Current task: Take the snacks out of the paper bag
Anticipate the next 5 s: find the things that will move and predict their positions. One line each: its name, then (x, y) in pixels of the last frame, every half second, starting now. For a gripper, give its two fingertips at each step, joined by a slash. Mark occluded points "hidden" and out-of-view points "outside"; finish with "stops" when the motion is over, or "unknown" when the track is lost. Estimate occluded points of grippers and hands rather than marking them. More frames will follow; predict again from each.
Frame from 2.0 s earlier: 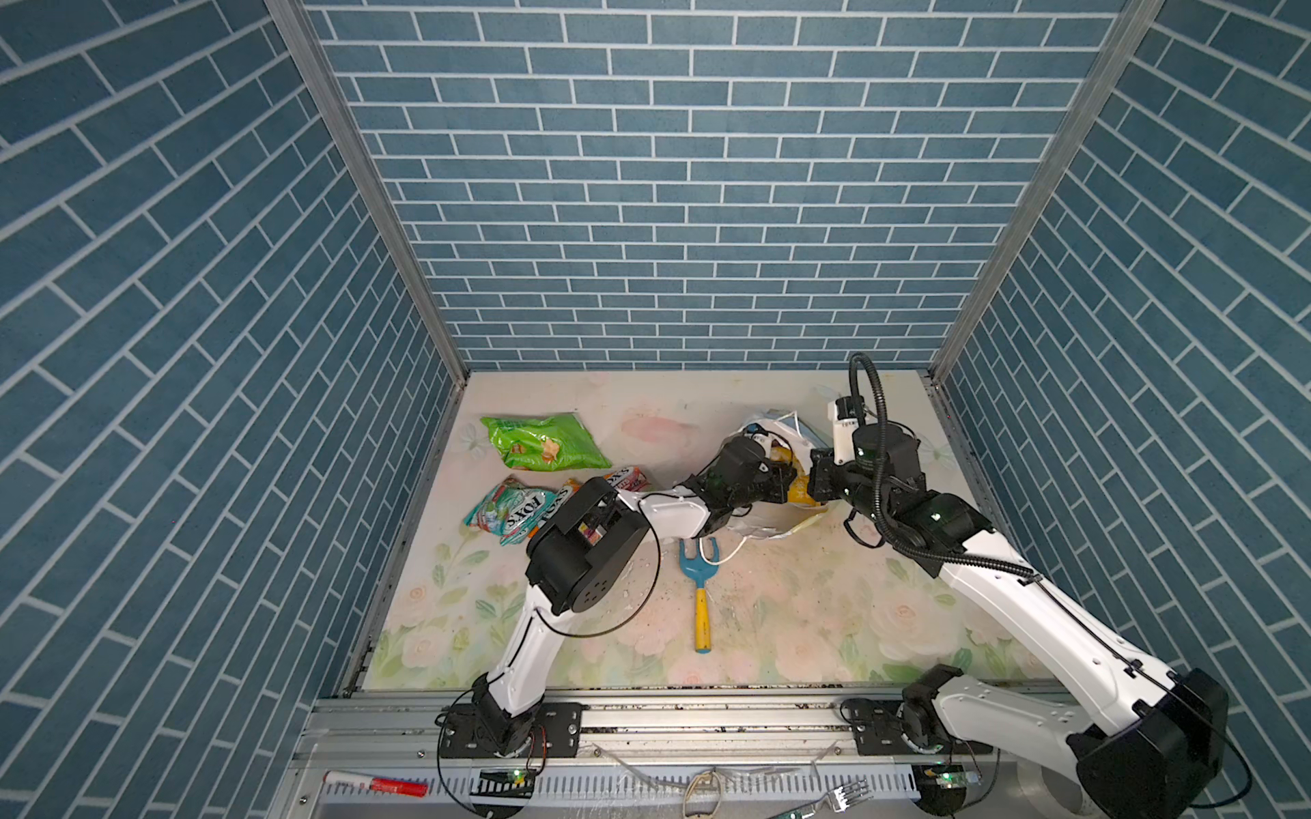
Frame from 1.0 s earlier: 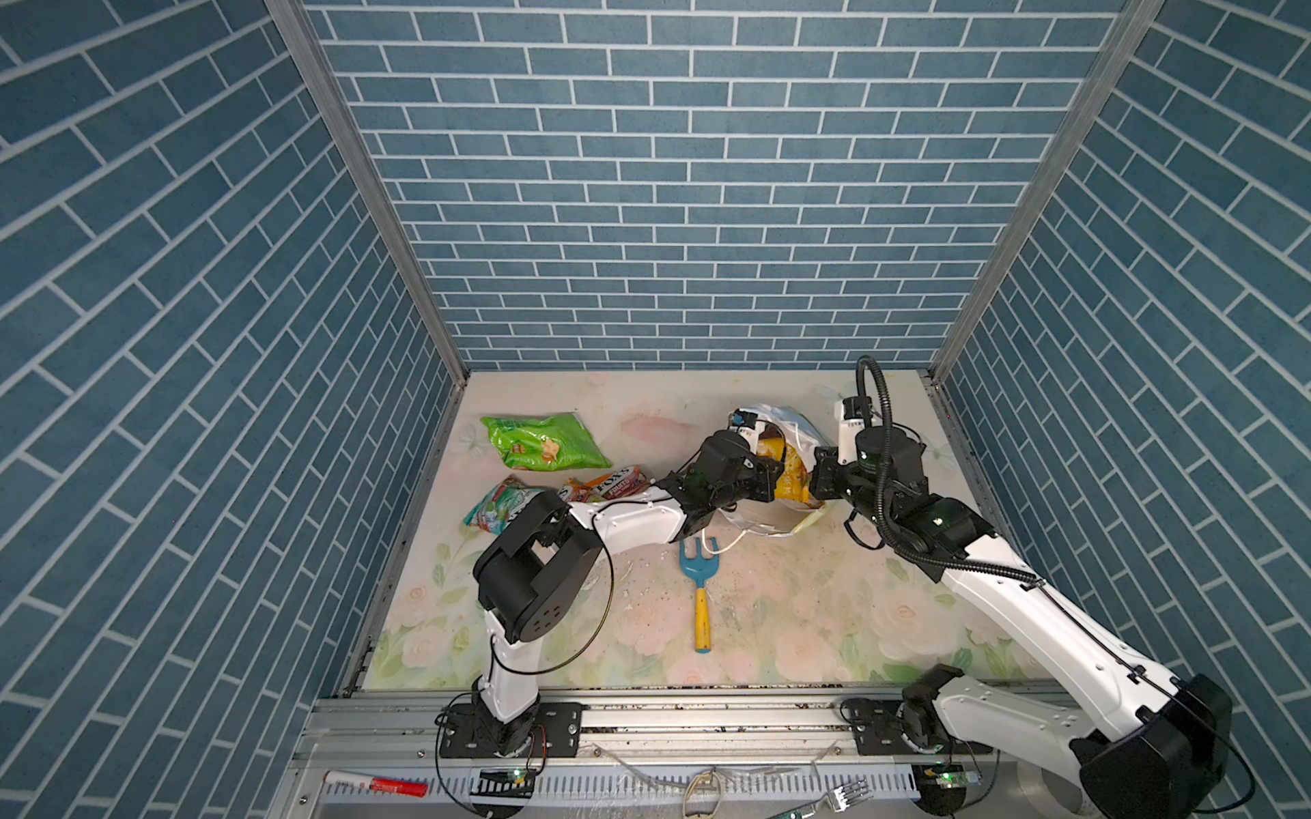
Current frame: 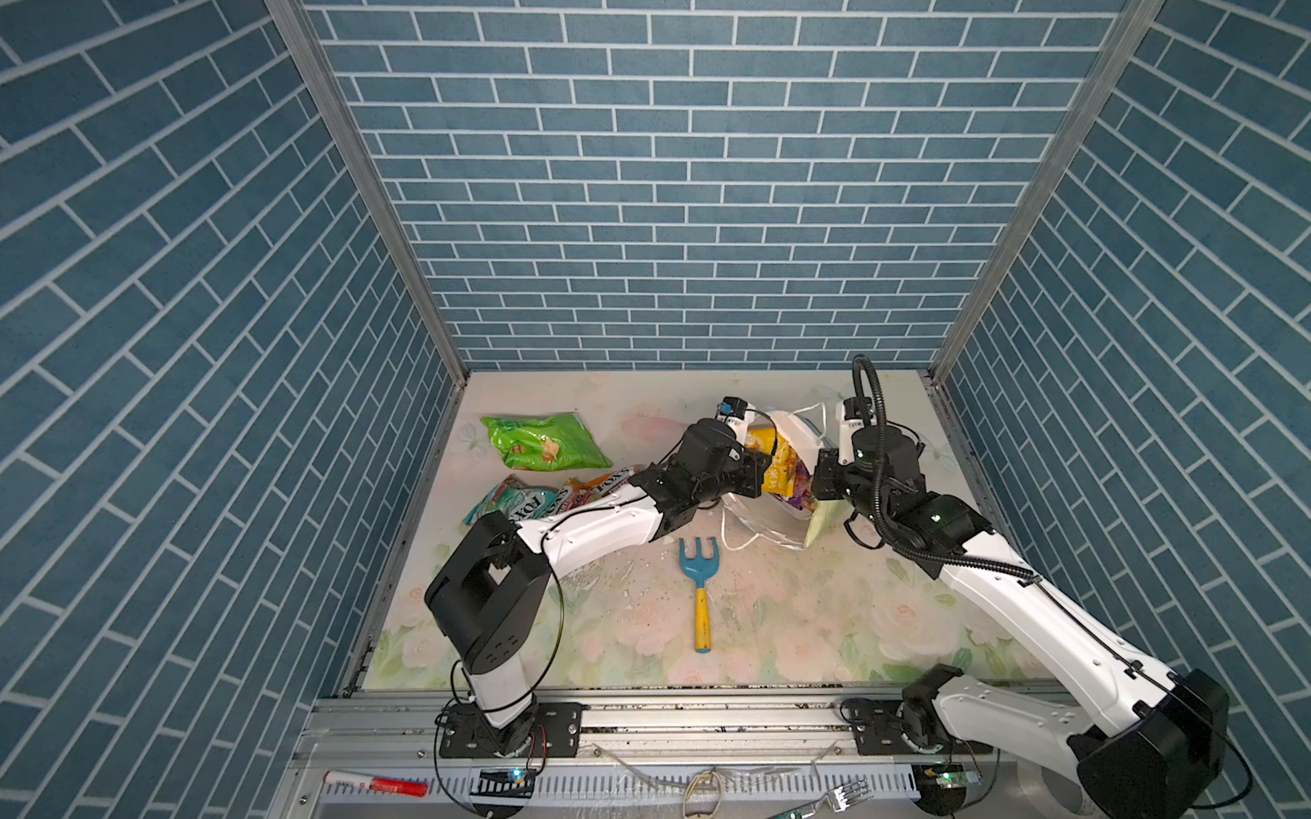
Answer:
yellow snack bag: (776, 463) (769, 463) (762, 463) (758, 463) (768, 456) (770, 459) (783, 459) (787, 448) (778, 447) (768, 445) (740, 413)
left gripper: (770, 467)/(770, 477) (761, 468)/(761, 479) (753, 469)/(753, 479) (752, 467)/(752, 477) (762, 459)/(762, 469) (764, 461)/(764, 471) (774, 457)/(776, 465) (778, 446)/(780, 455) (769, 445)/(772, 453) (759, 443)/(761, 451) (735, 413)/(735, 421)

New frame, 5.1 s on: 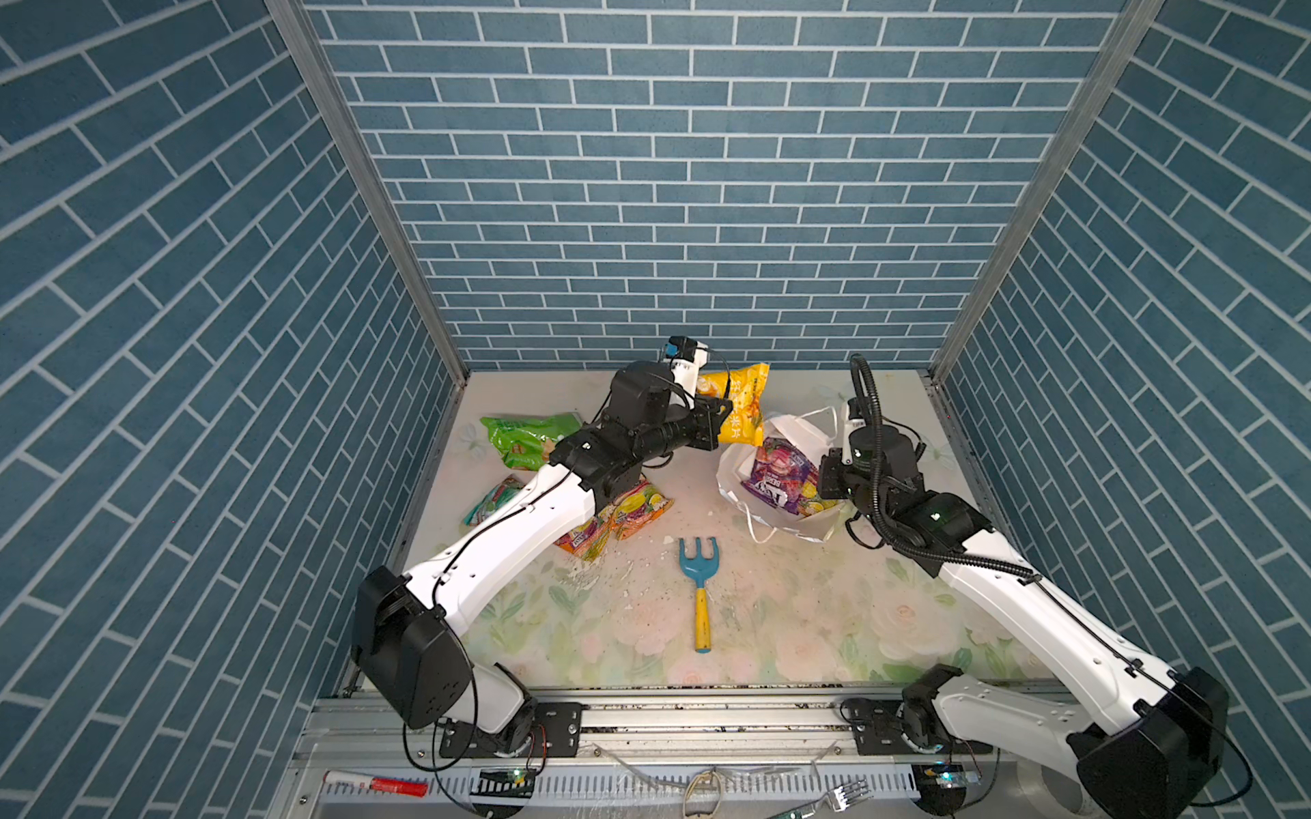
paper bag: (789, 477) (791, 477) (775, 499) (769, 512) (775, 517) (784, 520) (789, 522) (793, 519) (802, 510) (809, 488) (816, 467)
yellow snack bag: (733, 405) (674, 391) (650, 427) (642, 447) hidden hidden (617, 454) (619, 452) stops
purple candy bag: (780, 475) (785, 477) (779, 491) (777, 502) (783, 508) (792, 513) (797, 515) (800, 511) (805, 507) (803, 491) (801, 476)
left gripper: (729, 405)/(729, 414) (674, 399)/(674, 409) (652, 435)/(653, 445) (646, 450)/(648, 459) (634, 450)/(640, 456) (621, 448)/(630, 450) (614, 441)/(632, 440) (621, 425)/(643, 423) (626, 421)/(643, 421) (629, 429)/(641, 440) (632, 437)/(639, 459)
right gripper: (823, 475)/(828, 483) (830, 479)/(834, 487) (826, 501)/(830, 509) (826, 516)/(830, 524) (830, 521)/(834, 529) (836, 524)/(840, 532) (839, 525)/(843, 533) (836, 516)/(840, 525) (839, 502)/(843, 510) (847, 461)/(851, 469) (855, 420)/(859, 428)

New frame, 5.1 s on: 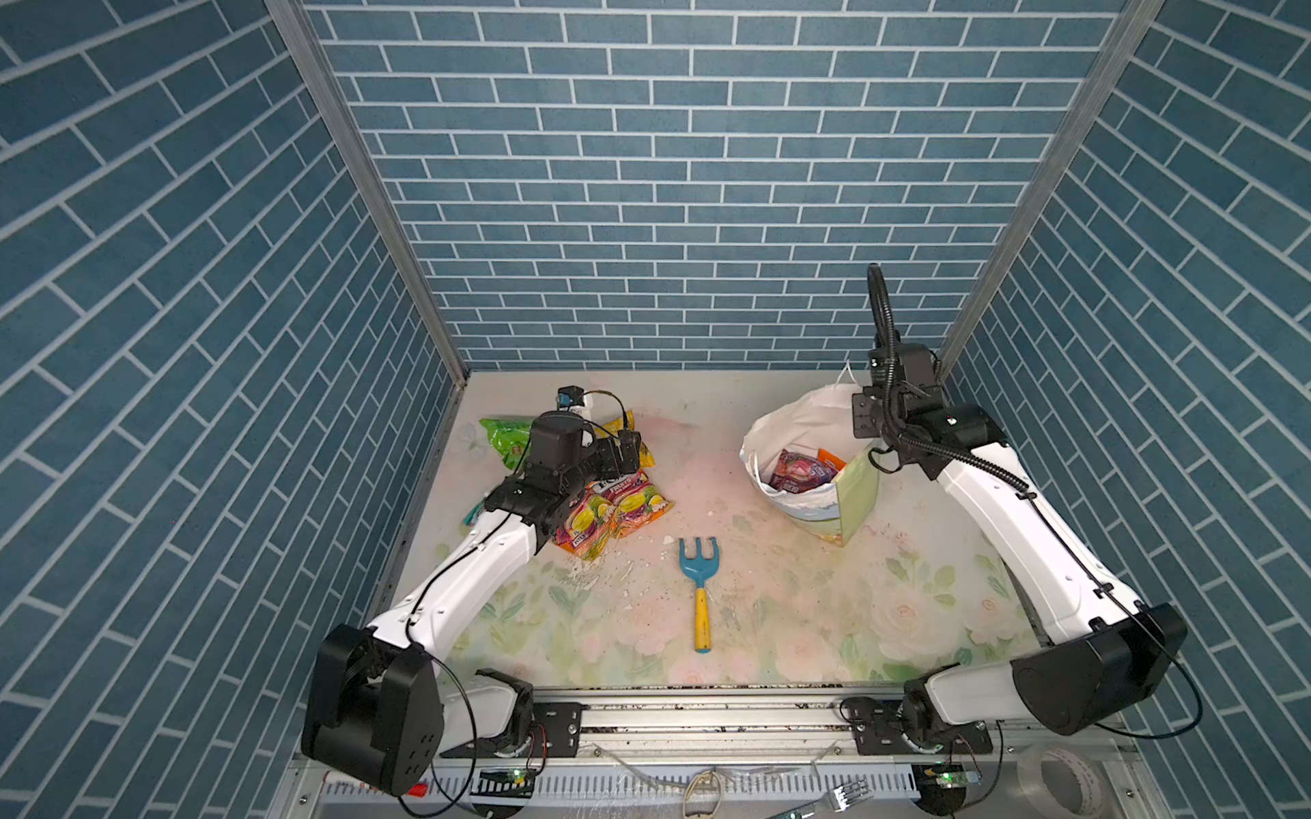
paper bag: (817, 463) (875, 428) (856, 432) (845, 445) (835, 458) (827, 470) (815, 481) (808, 487) (801, 493) (794, 497) (789, 498)
left gripper: (633, 438)/(639, 463) (633, 438)/(637, 463) (639, 438)/(641, 465) (698, 455)/(689, 486) (747, 478)/(730, 508) (777, 495)/(758, 523) (802, 507)/(782, 534) (817, 506)/(797, 531) (823, 502)/(806, 527) (822, 496)/(812, 520) (820, 495)/(813, 516)
right gripper: (856, 412)/(860, 420) (883, 373)/(887, 381) (768, 416)/(772, 424) (793, 451)/(797, 459) (809, 479)/(813, 487) (816, 489)/(820, 498) (824, 496)/(828, 504) (827, 503)/(831, 512) (825, 513)/(829, 521) (818, 520)/(822, 528) (815, 522)/(819, 530)

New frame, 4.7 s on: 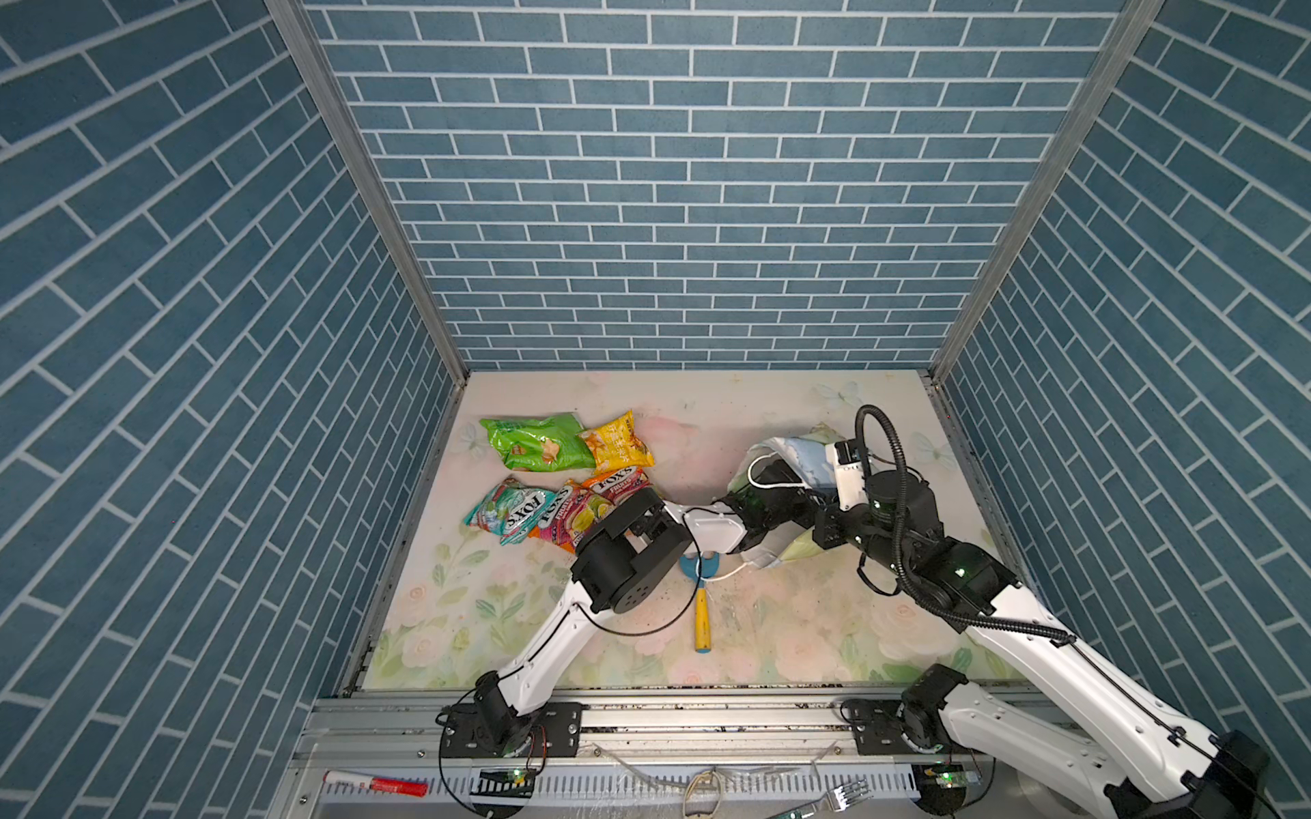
paper bag: (791, 498) (788, 499) (786, 500) (784, 503) (779, 493) (775, 488) (769, 487) (762, 487) stops
left gripper: (821, 493)/(813, 516) (819, 497)/(812, 516) (812, 500)/(808, 514) (789, 505)/(787, 520) (792, 499)/(788, 518) (790, 493)/(785, 515) (790, 495)/(783, 519) (785, 504)/(774, 526) (772, 509)/(760, 532) (775, 501)/(766, 523) (780, 491)/(774, 511)
right gripper: (815, 522)/(819, 530) (815, 522)/(819, 530) (815, 522)/(820, 530) (817, 522)/(821, 530) (814, 517)/(818, 525) (803, 508)/(808, 516) (791, 486)/(795, 494) (780, 475)/(785, 483) (771, 470)/(775, 478) stops

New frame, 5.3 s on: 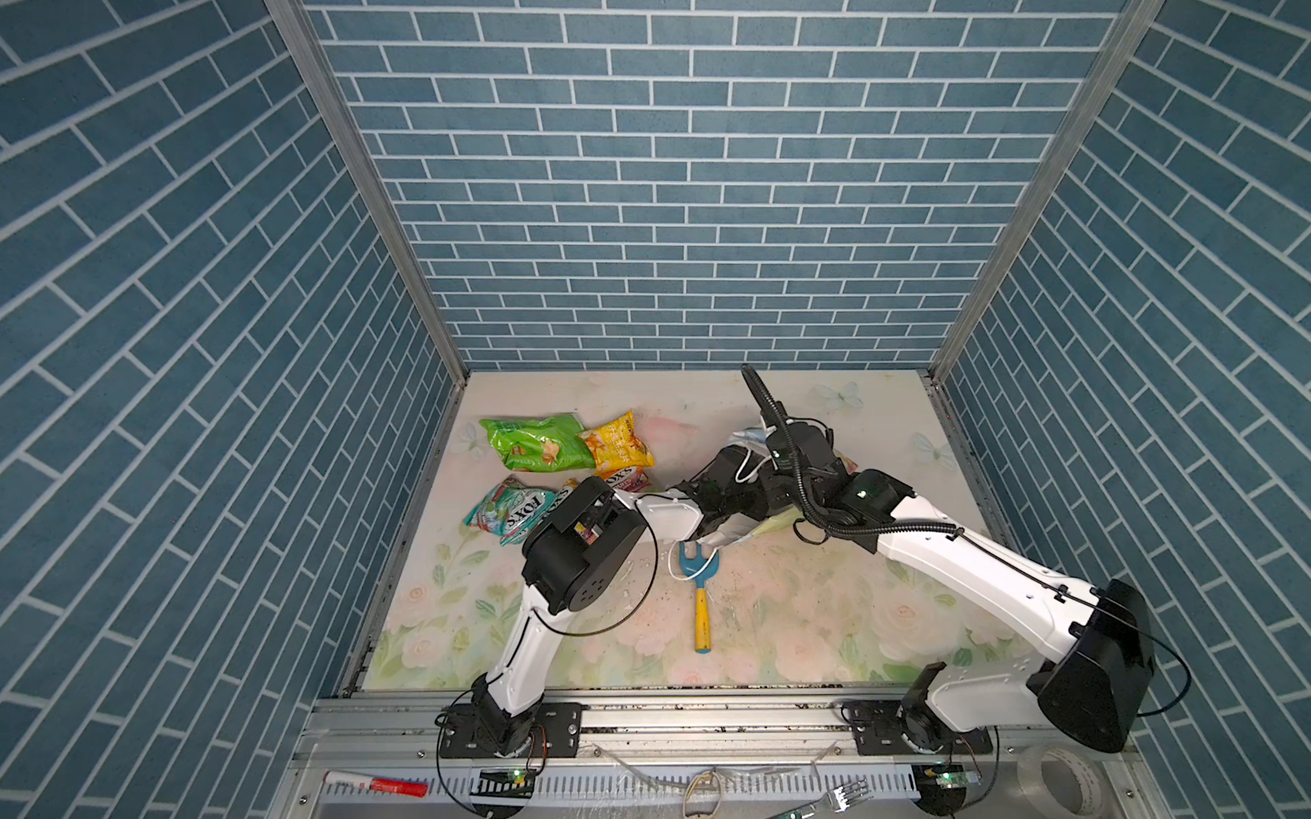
paper bag: (760, 481) (760, 483) (762, 483) (766, 482) (780, 473) (794, 464) (803, 459) stops
purple candy bag: hidden hidden (764, 486) (766, 482) (768, 472) (772, 461) (771, 452) (769, 447) (765, 443) (757, 440) (748, 441)
left gripper: (783, 485)/(778, 504) (768, 490)/(764, 504) (761, 493)/(759, 505) (764, 490)/(762, 500) (763, 479)/(762, 489) (762, 467)/(762, 477) (755, 458)/(755, 468) (752, 453)/(752, 464) (748, 448)/(748, 458) (739, 443)/(739, 453) (734, 444)/(734, 454)

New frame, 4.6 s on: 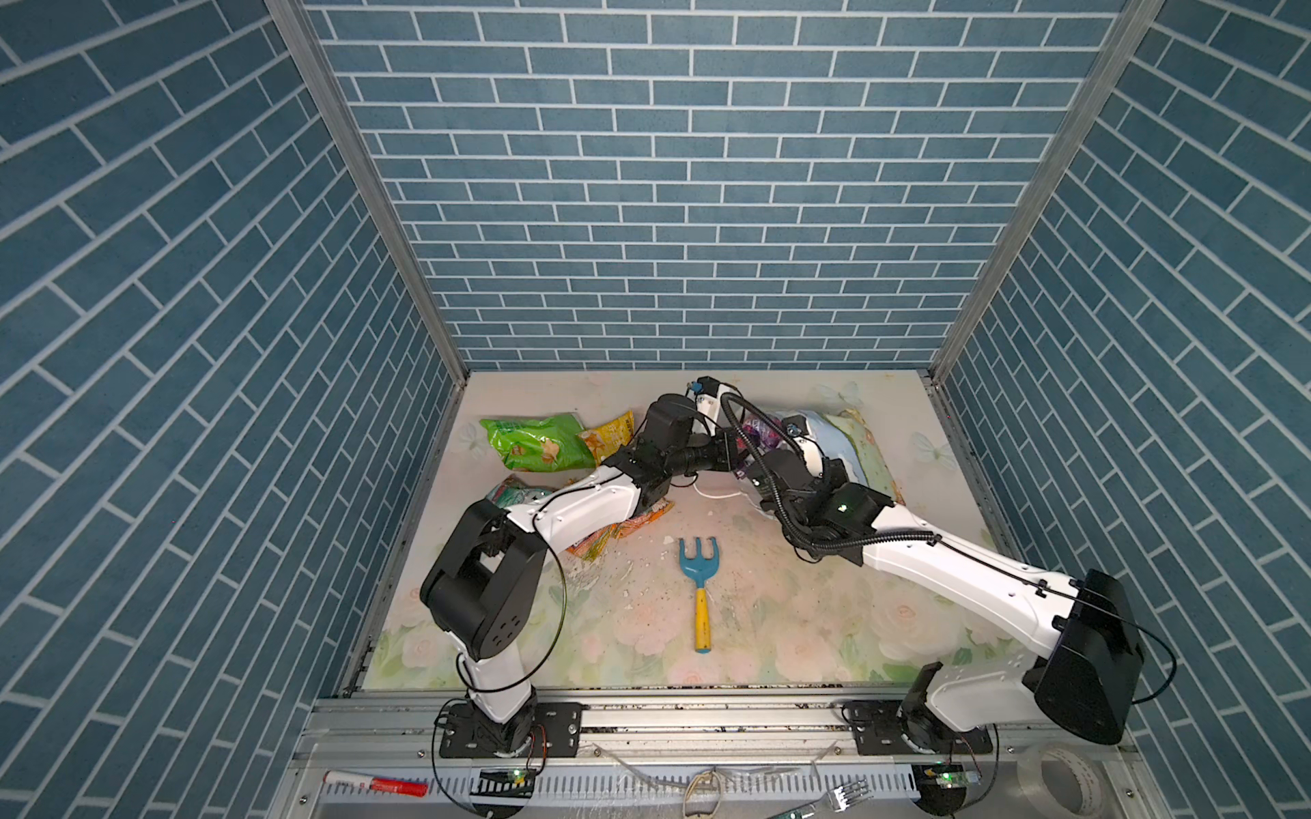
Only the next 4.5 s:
paper bag: (809, 459) (805, 464) (801, 470) (801, 474) (805, 477) (807, 479) (807, 483) (797, 489) stops
purple candy bag: (754, 440) (747, 441) (739, 442) (729, 446) (715, 452) (690, 452) (621, 471) (580, 485) (598, 486) hidden
left gripper: (737, 442)/(737, 452) (733, 444)/(733, 454) (729, 445)/(729, 456) (721, 449)/(721, 459) (709, 455)/(709, 465) (686, 459)/(686, 469) (619, 481)/(621, 489) (578, 491)/(584, 495) (595, 469)/(615, 465) (658, 461)/(662, 479)
right gripper: (750, 481)/(754, 489) (756, 479)/(760, 487) (763, 476)/(767, 485) (774, 472)/(778, 480) (791, 465)/(795, 473) (797, 467)/(801, 475) (795, 473)/(799, 481) (793, 479)/(797, 487) (805, 488)/(809, 496) (808, 491)/(812, 499)

